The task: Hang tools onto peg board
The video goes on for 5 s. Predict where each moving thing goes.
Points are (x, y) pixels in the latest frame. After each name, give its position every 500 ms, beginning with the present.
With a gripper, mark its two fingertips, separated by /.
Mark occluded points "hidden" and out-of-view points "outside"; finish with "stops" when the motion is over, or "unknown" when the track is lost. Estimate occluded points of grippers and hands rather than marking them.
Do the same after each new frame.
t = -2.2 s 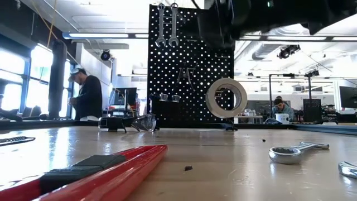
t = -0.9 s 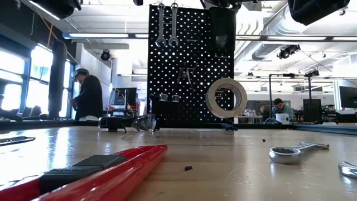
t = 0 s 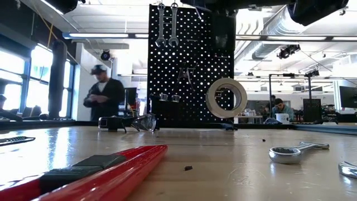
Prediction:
dark-handled scissors: (195, 4) (192, 3) (196, 2) (197, 2) (196, 3) hidden hidden hidden hidden hidden (221, 0)
robot's right gripper: (182, 4)/(183, 4) outside outside outside outside outside outside outside outside outside outside

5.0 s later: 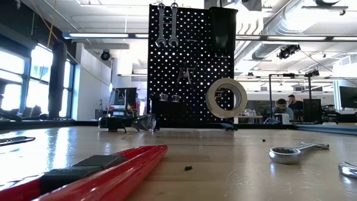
dark-handled scissors: (221, 0) (221, 2) (223, 9) (224, 10) (225, 12) (226, 13) (226, 13) (227, 13) (229, 14) stops
robot's left gripper: outside outside outside outside outside outside outside outside outside (110, 32)/(96, 16) (73, 107)/(44, 96)
robot's right gripper: outside (211, 4)/(211, 4) (214, 11)/(214, 11) (216, 9)/(218, 11) (221, 13)/(225, 14) (228, 9)/(232, 10) (234, 8)/(238, 9) (238, 11)/(240, 14) (266, 23)/(264, 30) (271, 49)/(263, 60) (277, 71)/(261, 79)

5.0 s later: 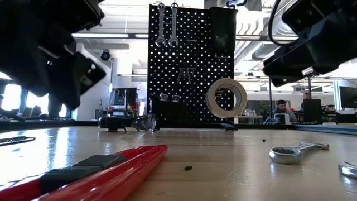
red utility knife: (89, 175) (89, 175) (89, 175) (89, 175) (82, 175) (131, 160) (180, 135) (184, 135) (181, 138) (183, 139) (192, 139)
robot's left gripper: (73, 107)/(44, 96) (59, 138)/(26, 125) (54, 120)/(17, 99) (67, 119)/(34, 99) (82, 112)/(56, 92) (87, 112)/(64, 92) (87, 112)/(63, 92) (97, 101)/(75, 79) (139, 87)/(131, 73) (160, 123)/(158, 115) (179, 108)/(180, 102)
robot's right gripper: (277, 71)/(261, 79) (216, 109)/(200, 107) (163, 144)/(139, 134) (167, 122)/(137, 117) (161, 182)/(132, 170) (202, 188)/(197, 187) (226, 133)/(223, 133) (220, 113)/(218, 113) (212, 111)/(200, 110) (194, 155)/(176, 147) (190, 170)/(183, 167)

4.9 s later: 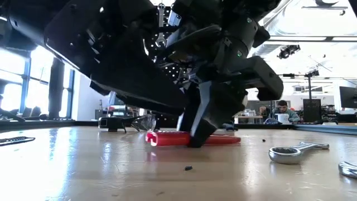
red utility knife: (191, 139) (193, 140) (196, 136) (196, 135) (196, 135) (198, 135) (200, 134) (207, 125) (214, 114) (215, 113) (214, 106)
robot's left gripper: (181, 113)/(183, 106) (160, 119)/(161, 114) (166, 113)/(170, 104) (172, 116)/(178, 116) (170, 132)/(170, 135) (162, 142)/(161, 145) (165, 138)/(162, 143) (173, 119)/(169, 127) (181, 105)/(177, 114) (185, 99)/(180, 109) (183, 89)/(178, 102)
robot's right gripper: (194, 173)/(185, 168) (189, 157)/(189, 157) (186, 123)/(186, 123) (205, 122)/(197, 119) (217, 136)/(207, 130) (216, 152)/(209, 144) (214, 143)/(208, 136) (206, 138)/(202, 134) (191, 124)/(189, 127) (192, 121)/(190, 124) (190, 116)/(189, 119)

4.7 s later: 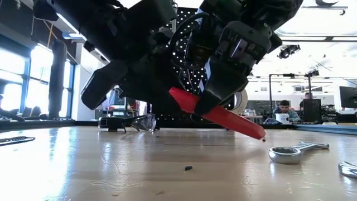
red utility knife: (215, 113) (213, 101) (216, 34) (216, 1) hidden hidden hidden hidden hidden (214, 1) (214, 2)
robot's left gripper: (186, 95)/(180, 106) (178, 73)/(174, 90) (152, 34)/(151, 42) (138, 61)/(138, 65) (139, 65)/(140, 64) (140, 64)/(140, 63) (140, 65)/(140, 63) (139, 65)/(140, 63) (139, 65)/(140, 63) (139, 65)/(139, 64) (139, 67)/(138, 66)
robot's right gripper: (191, 119)/(189, 123) (195, 105)/(194, 107) (203, 29)/(202, 32) outside outside outside outside outside outside outside outside

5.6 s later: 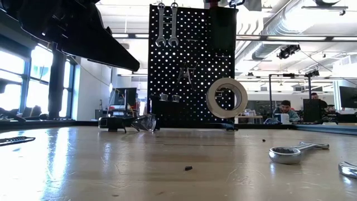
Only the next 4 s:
flat black textured tool: (13, 141) (13, 141) (13, 141) (13, 141) (13, 141) (13, 141) (13, 141) (13, 141) (37, 144)
robot's left gripper: (138, 67)/(138, 66) (138, 67)/(137, 66) (131, 74)/(122, 70) (104, 83)/(83, 77) (68, 78)/(41, 65) outside outside outside outside
robot's right gripper: (205, 6)/(210, 5) outside outside (212, 25)/(212, 27) (222, 34)/(217, 41) (228, 49)/(221, 55) (228, 48)/(221, 54) stops

